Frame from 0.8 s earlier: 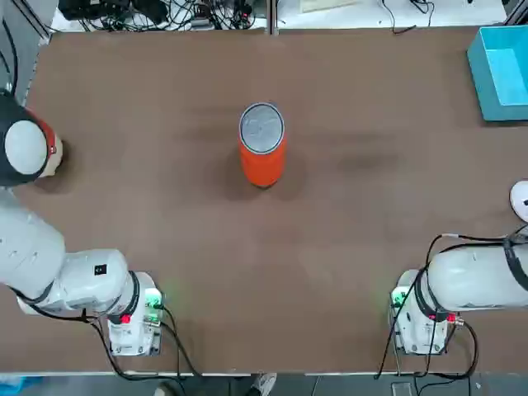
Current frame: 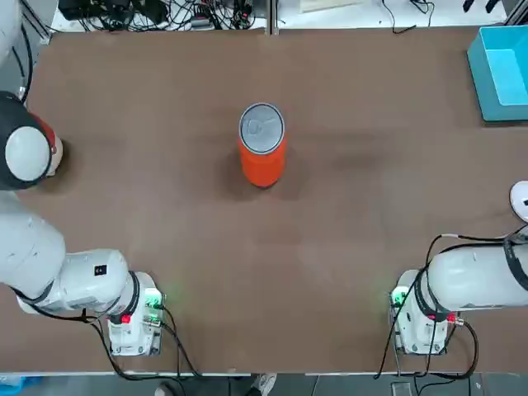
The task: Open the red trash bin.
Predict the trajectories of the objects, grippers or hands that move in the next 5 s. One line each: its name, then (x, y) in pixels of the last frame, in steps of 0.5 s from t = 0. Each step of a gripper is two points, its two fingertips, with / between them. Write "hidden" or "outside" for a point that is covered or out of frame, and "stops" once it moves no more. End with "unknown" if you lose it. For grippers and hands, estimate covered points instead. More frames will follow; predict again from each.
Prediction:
left gripper: outside outside outside (228, 107)/(231, 106) (234, 120)/(237, 119) (237, 123)/(241, 123) stops
right gripper: (466, 12)/(488, 12) (412, 41)/(427, 41) (358, 71)/(365, 70) (312, 103)/(315, 102) (287, 128)/(291, 127) (277, 135)/(280, 134) (271, 141)/(274, 140) (271, 134)/(274, 133) stops

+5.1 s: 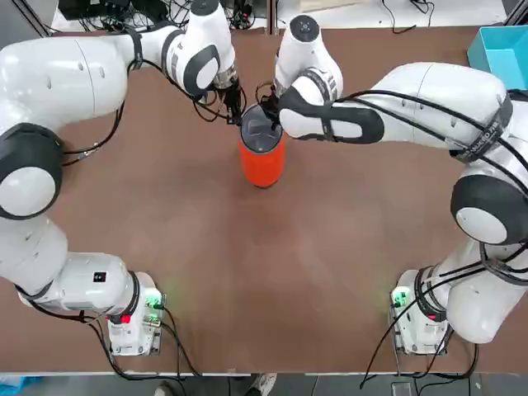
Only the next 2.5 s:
left gripper: (237, 125)/(240, 125) (237, 123)/(241, 122) (228, 107)/(231, 106) (195, 69)/(198, 68) (154, 50)/(158, 49) outside
right gripper: (271, 130)/(275, 130) (289, 94)/(296, 97) (323, 53)/(341, 59) (382, 14)/(416, 19) outside outside

